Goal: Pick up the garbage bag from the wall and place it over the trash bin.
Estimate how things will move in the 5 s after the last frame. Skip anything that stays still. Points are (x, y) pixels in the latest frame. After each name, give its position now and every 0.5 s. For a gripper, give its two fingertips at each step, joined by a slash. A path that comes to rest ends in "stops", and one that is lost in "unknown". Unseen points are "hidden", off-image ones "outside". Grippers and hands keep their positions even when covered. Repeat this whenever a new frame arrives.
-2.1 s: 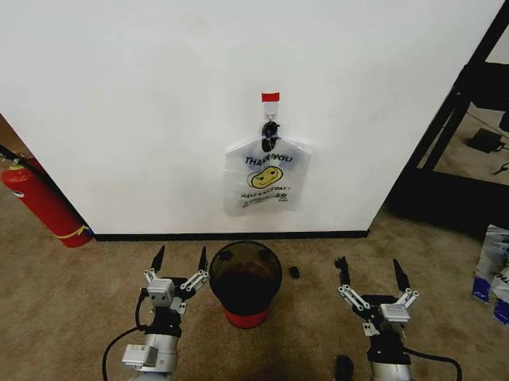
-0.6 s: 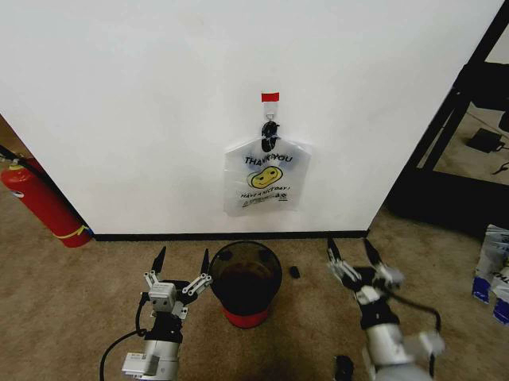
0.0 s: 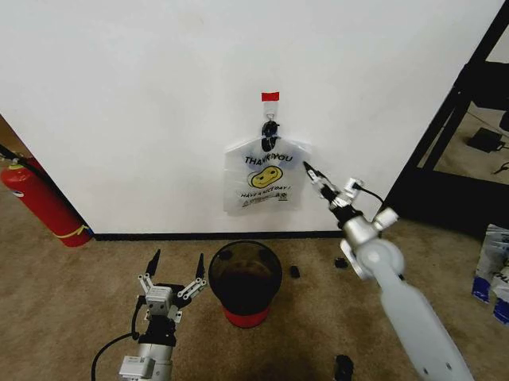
translucent smiley plastic bag with blue handles: (266, 174) (266, 174) (266, 174) (266, 174) (266, 174) (266, 174) (265, 173) (265, 173) (266, 175) (267, 176) (273, 189)
robot's left gripper: (160, 252)/(199, 255) (151, 252)/(191, 253) (146, 250)/(187, 251) (143, 249)/(184, 250) (144, 249)/(185, 249) (145, 249)/(186, 249) (147, 249)/(188, 249) (151, 248)/(191, 249) (154, 249)/(194, 250) (156, 248)/(196, 249) (162, 248)/(201, 250)
robot's right gripper: (317, 170)/(307, 163) (288, 152)/(277, 144) (275, 150)/(265, 144) (271, 144)/(266, 140) (269, 143)/(269, 143) (270, 149)/(270, 149) (267, 164)/(267, 164) (266, 176)/(266, 176) (265, 196)/(265, 196) (266, 217)/(266, 217) (270, 245)/(269, 245)

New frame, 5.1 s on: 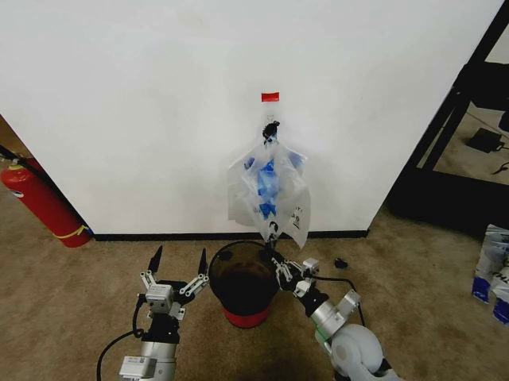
translucent smiley plastic bag with blue handles: (274, 192) (273, 196) (271, 198) (272, 192) (273, 186) (274, 181) stops
robot's left gripper: (162, 248)/(201, 250) (159, 247)/(198, 249) (161, 247)/(200, 249) (164, 247)/(203, 249) (189, 225)/(226, 234) (232, 185)/(263, 206) (271, 186)/(295, 209) (272, 193)/(288, 208) (267, 194)/(281, 209) (269, 199)/(271, 201) (258, 195)/(259, 195)
robot's right gripper: (269, 249)/(269, 249) (271, 260)/(271, 260) (270, 271)/(270, 271) (275, 258)/(275, 258) (287, 226)/(287, 226) (296, 221)/(296, 221) (303, 221)/(302, 221) (303, 222)/(303, 222) (301, 221)/(301, 221) (301, 220)/(301, 220) (310, 221)/(310, 221)

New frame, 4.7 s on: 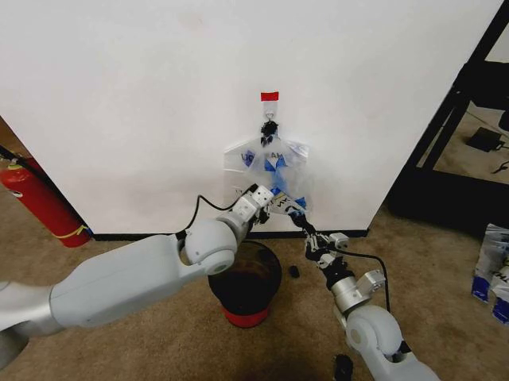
translucent smiley plastic bag with blue handles: (278, 181) (275, 181) (274, 183) (270, 185) (269, 187) (270, 186) (273, 186) (275, 185) (278, 196) (282, 202) (287, 215)
robot's left gripper: (267, 194)/(268, 195) (260, 200)/(260, 200) (260, 198)/(260, 198) (262, 206)/(262, 206) (263, 206)/(263, 206) (263, 206)/(263, 207) (263, 206)/(263, 206) (260, 205)/(262, 206) (257, 208)/(257, 208) (259, 223)/(259, 223) (260, 234)/(260, 234)
robot's right gripper: (303, 221)/(303, 221) (312, 221)/(312, 221) (314, 239)/(306, 242) (336, 201)/(310, 211) (317, 184)/(291, 204) (296, 179)/(285, 191) (302, 189)/(302, 189) (315, 179)/(315, 179) (316, 197)/(316, 197) (322, 213)/(322, 213) (320, 227)/(320, 227)

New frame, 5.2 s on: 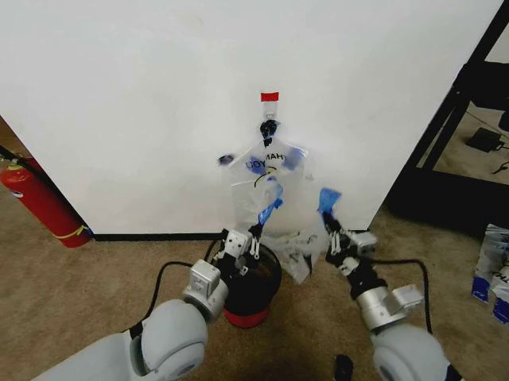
translucent smiley plastic bag with blue handles: (289, 223) (286, 198) (273, 201) (258, 222) (254, 236) (255, 243) (250, 256) (249, 261) (251, 268) (252, 275) (251, 275)
robot's left gripper: (260, 221)/(260, 221) (251, 195)/(251, 195) (240, 200)/(240, 200) (231, 220)/(231, 220) (229, 237)/(229, 237) (237, 244)/(238, 244) (231, 260)/(231, 260) (228, 276)/(229, 276) (225, 298)/(225, 298) (223, 294)/(225, 295) (207, 280)/(230, 290)
robot's right gripper: (328, 211)/(328, 211) (328, 177)/(328, 177) (314, 172)/(314, 172) (294, 176)/(293, 176) (283, 195)/(283, 195) (288, 209)/(288, 209) (280, 232)/(280, 232) (281, 262)/(281, 262) (289, 279)/(289, 279) stops

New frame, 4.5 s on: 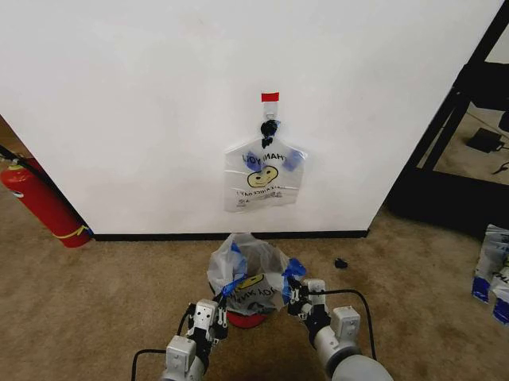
translucent smiley plastic bag with blue handles: (252, 275) (251, 275) (250, 274) (251, 273) (252, 272) (252, 271) (252, 272) (254, 275) (258, 283) (260, 287) (259, 290)
robot's left gripper: (223, 294)/(225, 295) (207, 280)/(230, 290) (216, 262)/(240, 291) (234, 259)/(255, 285) (236, 266)/(247, 282) (229, 271)/(236, 282) (232, 274)/(232, 274) (226, 275)/(227, 275) (230, 282)/(230, 282) (227, 290)/(227, 290) (217, 289)/(217, 289)
robot's right gripper: (290, 278)/(290, 278) (289, 276)/(289, 276) (279, 282)/(278, 282) (279, 280)/(279, 280) (283, 277)/(283, 277) (284, 275)/(284, 275) (285, 275)/(285, 275) (289, 277)/(289, 277) (301, 296)/(301, 296) (306, 303)/(306, 303) (304, 298)/(304, 298)

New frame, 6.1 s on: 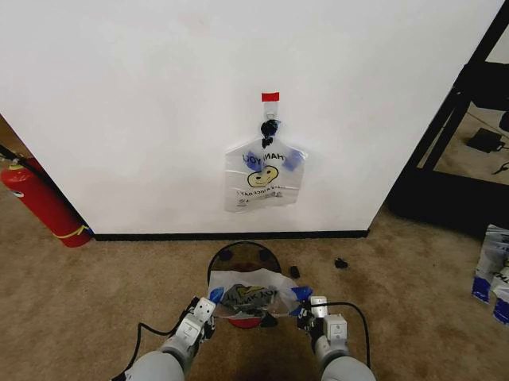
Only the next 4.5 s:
robot's left gripper: (210, 304)/(210, 304) (209, 303)/(209, 303) (209, 308)/(209, 308) (209, 306)/(209, 306) (211, 303)/(214, 305) (202, 302)/(221, 312) (197, 301)/(227, 318) (193, 293)/(224, 312) (198, 269)/(231, 286) (229, 230)/(253, 246)
robot's right gripper: (305, 299)/(304, 299) (300, 296)/(299, 296) (301, 298)/(301, 298) (302, 297)/(302, 297) (298, 290)/(298, 290) (306, 290)/(297, 290) (317, 293)/(292, 294) (321, 300)/(290, 303) (334, 293)/(301, 296) (371, 260)/(339, 259)

